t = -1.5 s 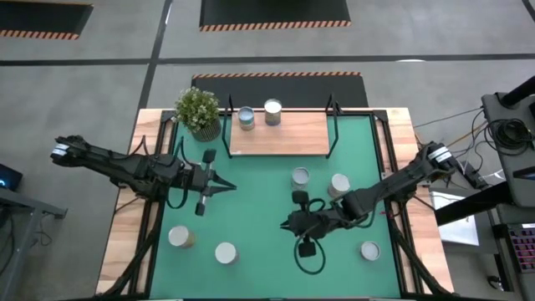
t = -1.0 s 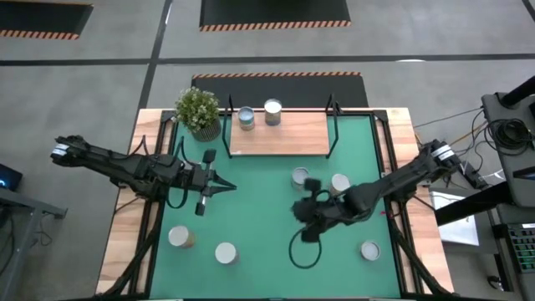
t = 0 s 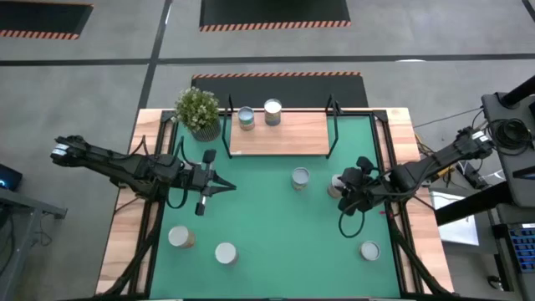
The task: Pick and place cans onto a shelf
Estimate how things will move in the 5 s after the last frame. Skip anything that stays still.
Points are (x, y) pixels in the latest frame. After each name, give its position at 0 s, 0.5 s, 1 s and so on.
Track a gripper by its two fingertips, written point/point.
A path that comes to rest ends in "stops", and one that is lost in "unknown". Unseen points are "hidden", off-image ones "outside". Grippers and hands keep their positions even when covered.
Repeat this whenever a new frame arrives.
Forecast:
orange-labelled can: (338, 186) (337, 186) (337, 186) (336, 185) (327, 179) (301, 155) (282, 140) (276, 134) stops
robot's right gripper: (334, 187)/(337, 179) (335, 192)/(344, 175) (337, 192)/(346, 176) (335, 189)/(343, 177) (329, 186)/(337, 172) (303, 159)/(311, 143) (277, 136)/(282, 123) (273, 135)/(280, 122) (274, 135)/(280, 122) (273, 137)/(280, 122) (276, 135)/(283, 119)

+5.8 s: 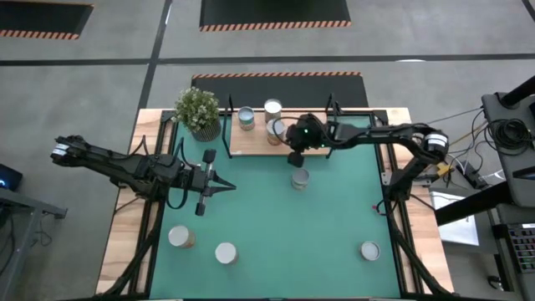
robot's right gripper: (284, 141)/(284, 141) (274, 136)/(274, 136) (274, 138)/(274, 138) (265, 151)/(265, 151) (266, 128)/(266, 128) (270, 120)/(270, 120) (271, 123)/(271, 123) (271, 123)/(271, 123) (267, 119)/(267, 119) (266, 127)/(266, 126) (273, 133)/(273, 133)

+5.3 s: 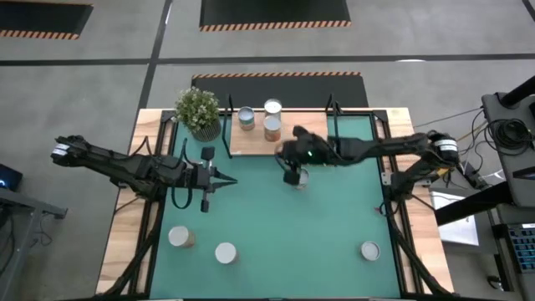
orange-labelled can: hidden hidden hidden hidden (194, 173) (192, 173) (199, 174) (206, 176) (248, 182) (263, 160) (270, 146)
robot's left gripper: (237, 182)/(237, 182) (239, 175)/(239, 175) (192, 159)/(192, 159) (187, 168)/(189, 169) (179, 160)/(195, 166) (179, 162)/(196, 167) (180, 163)/(196, 167) (196, 164)/(210, 171) (242, 166)/(249, 184) (272, 153)/(269, 172) (270, 132)/(273, 148)
robot's right gripper: (276, 155)/(276, 155) (292, 172)/(292, 172) (298, 170)/(298, 170) (299, 172)/(299, 172) (299, 172)/(299, 172) (299, 172)/(299, 172) (299, 172)/(299, 172) (300, 173)/(300, 173) (307, 171)/(307, 171) stops

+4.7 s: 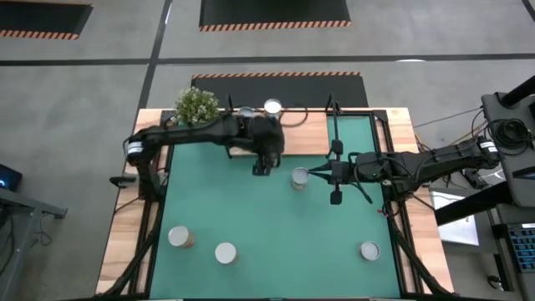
robot's left gripper: (275, 142)/(274, 160) (269, 133)/(273, 149) (271, 134)/(274, 150) (271, 134)/(274, 151) (273, 132)/(276, 149) stops

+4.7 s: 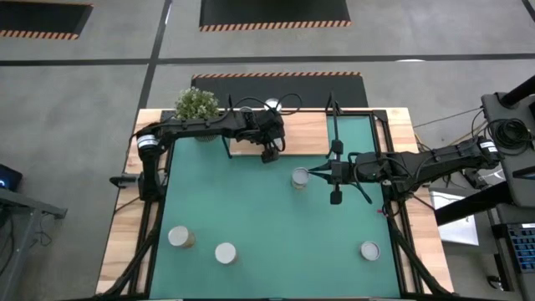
robot's left gripper: (272, 131)/(276, 149) (273, 128)/(277, 148) (276, 147)/(276, 172) (254, 159)/(259, 183) (230, 151)/(235, 166) (227, 154)/(230, 160) (228, 155)/(230, 160) (228, 157)/(230, 162) (224, 185)/(224, 191) (215, 188)/(216, 194) (215, 188)/(216, 194)
robot's right gripper: (309, 171)/(309, 171) (309, 171)/(309, 171) (309, 171)/(309, 171) (301, 172)/(301, 172) (285, 150)/(285, 150) (269, 114)/(269, 114) (276, 127)/(276, 127) (282, 181)/(282, 181) (262, 222)/(262, 222) (240, 235)/(240, 234) (229, 254)/(229, 239)

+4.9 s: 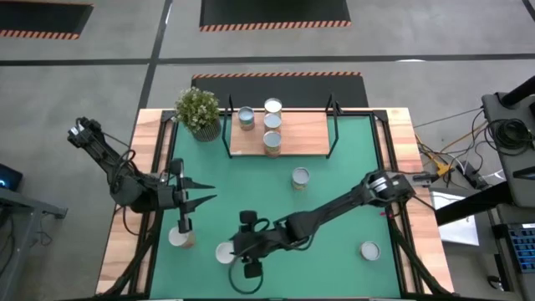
silver-topped can: (227, 253) (227, 253) (227, 253) (231, 250) (247, 225) (267, 193) (292, 153) (299, 141) stops
robot's right gripper: (231, 251)/(231, 240) (227, 264)/(226, 240) (227, 262)/(226, 238) (227, 266)/(225, 248) (240, 252)/(237, 234) (267, 200)/(268, 182) (293, 155)/(300, 140) (295, 140)/(303, 129) (292, 144)/(300, 133) (290, 143)/(300, 129) (289, 134)/(299, 120)

